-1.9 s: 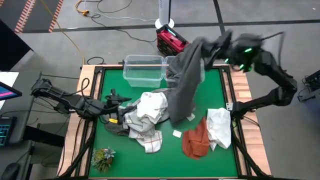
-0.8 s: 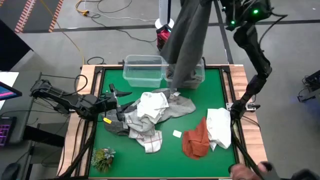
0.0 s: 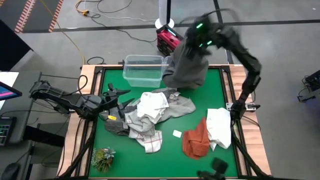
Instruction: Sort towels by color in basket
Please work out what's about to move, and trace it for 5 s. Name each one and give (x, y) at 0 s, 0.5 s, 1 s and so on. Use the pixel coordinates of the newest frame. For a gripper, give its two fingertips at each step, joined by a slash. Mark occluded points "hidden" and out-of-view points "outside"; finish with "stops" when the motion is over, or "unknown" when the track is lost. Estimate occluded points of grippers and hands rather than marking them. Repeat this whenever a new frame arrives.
dark gray towel: (186, 67) (184, 73) (185, 74) (185, 73) stops
robot's left gripper: (131, 91)/(134, 98) (132, 96)/(134, 104) (130, 97)/(133, 104) (130, 98)/(132, 105) (131, 99)/(132, 106) (131, 99)/(132, 106) (131, 100)/(132, 107) (131, 100)/(132, 107) (131, 100)/(132, 107) (139, 110)/(140, 117) (150, 110)/(150, 117)
robot's right gripper: (186, 44)/(186, 43) (177, 71)/(178, 70) (178, 72)/(180, 65) (178, 82)/(179, 75) (177, 86)/(177, 80) (176, 82)/(176, 82) (181, 66)/(181, 65) (178, 78)/(178, 77) (179, 73)/(181, 67) (171, 91)/(173, 83) (168, 109)/(171, 100)

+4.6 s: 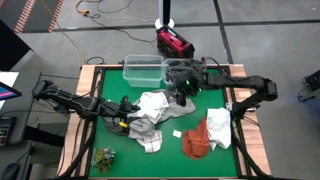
small white towel: (152, 106) (153, 106) (154, 105) (148, 88) (143, 71) (140, 64) (140, 72) (140, 74) (143, 75) (145, 74) (145, 74)
robot's left gripper: (141, 110)/(142, 117) (151, 110)/(152, 117) (151, 113)/(151, 114) (146, 89)/(147, 90) (140, 61)/(140, 61) (141, 59)/(141, 59) (147, 69)/(147, 69) (145, 69)/(145, 72) (141, 65)/(143, 69) (138, 66)/(141, 71) (136, 67)/(138, 72)
robot's right gripper: (171, 95)/(172, 87) (168, 110)/(171, 102) (167, 117)/(169, 108) (167, 116)/(169, 107) (167, 116)/(169, 107) (167, 114)/(169, 106) (167, 118)/(169, 109) (167, 116)/(170, 107) (168, 108)/(170, 99) (170, 106)/(173, 97) (175, 107)/(178, 99)

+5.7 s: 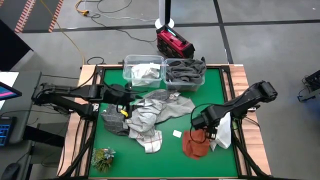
plain white towel: (219, 129) (213, 126) (207, 123) (186, 114) (162, 103) (149, 90) (144, 75) (140, 65) (143, 69) stops
rust orange towel: (196, 141) (193, 140) (190, 140) (189, 139) stops
robot's left gripper: (143, 99)/(143, 106) (143, 102)/(142, 109) (136, 98)/(135, 105) (142, 96)/(142, 103) (151, 92)/(152, 100) (156, 93)/(157, 95) (141, 66)/(141, 66) (133, 58)/(133, 58) (142, 65)/(142, 65) (142, 68)/(142, 69) (141, 71)/(144, 75)
robot's right gripper: (213, 131)/(214, 123) (213, 133)/(215, 126) (206, 126)/(206, 125) (167, 96)/(167, 95) (151, 91)/(151, 90) (151, 96)/(151, 91) (165, 94)/(166, 86) (163, 98)/(164, 90) (164, 96)/(166, 89) (166, 98)/(168, 90) (166, 98)/(168, 91)

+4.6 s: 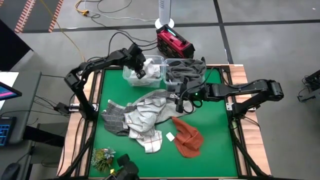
light gray textured towel: (143, 115) (143, 115) (143, 115) (143, 115) (143, 115) (144, 115) (144, 115) (145, 106) (145, 93) (146, 80) (145, 76)
robot's left gripper: (142, 69)/(142, 69) (140, 70)/(143, 74) (144, 59)/(147, 64) (147, 73)/(151, 77) (144, 61)/(147, 67) (145, 99)/(144, 107) (146, 114)/(145, 122) (148, 118)/(147, 126) (149, 124)/(149, 125) (144, 75)/(144, 76) (134, 43)/(134, 43)
robot's right gripper: (166, 98)/(168, 90) (167, 98)/(168, 91) (167, 98)/(168, 91) (167, 102)/(168, 95) (170, 102)/(171, 95) (178, 99)/(180, 92) (179, 95)/(181, 90) stops

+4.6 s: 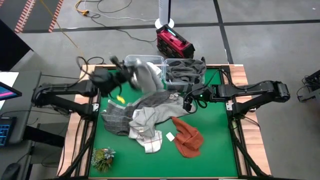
small light gray towel: (142, 123) (142, 123) (142, 123) (142, 123) (142, 123) (142, 123) (142, 123) (145, 111) (148, 79) (146, 70) (145, 71)
robot's left gripper: (139, 63)/(139, 63) (138, 47)/(138, 47) (148, 62)/(149, 63) (146, 74)/(147, 75) (147, 66)/(149, 71) (151, 104)/(149, 112) (148, 120)/(147, 128) (152, 120)/(152, 121) (146, 73)/(146, 73) (142, 60)/(143, 60) (144, 71)/(144, 73)

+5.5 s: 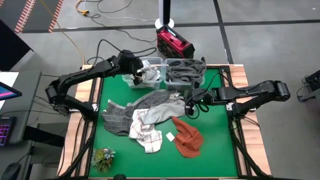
gray striped towel: (168, 109) (168, 109) (168, 109) (168, 109) (168, 109) (168, 109) (169, 108) (167, 104) (156, 91) (154, 98) (146, 70)
white plaid towel: (146, 132) (146, 132) (146, 132) (146, 132) (146, 132) (146, 132) (146, 131) (149, 125) (150, 103) (142, 112) (143, 112)
robot's left gripper: (143, 66)/(145, 72) (145, 70)/(147, 75) (145, 71)/(147, 76) (147, 78)/(147, 84) (153, 106)/(152, 113) (157, 115)/(156, 121) (155, 117)/(154, 120) (158, 103)/(158, 103) (147, 81)/(147, 81) (147, 76)/(147, 77) (136, 42)/(137, 43)
robot's right gripper: (179, 99)/(180, 95) (179, 99)/(180, 95) (179, 99)/(180, 96) (180, 102)/(181, 98) (190, 99)/(192, 96) (193, 95)/(195, 92) stops

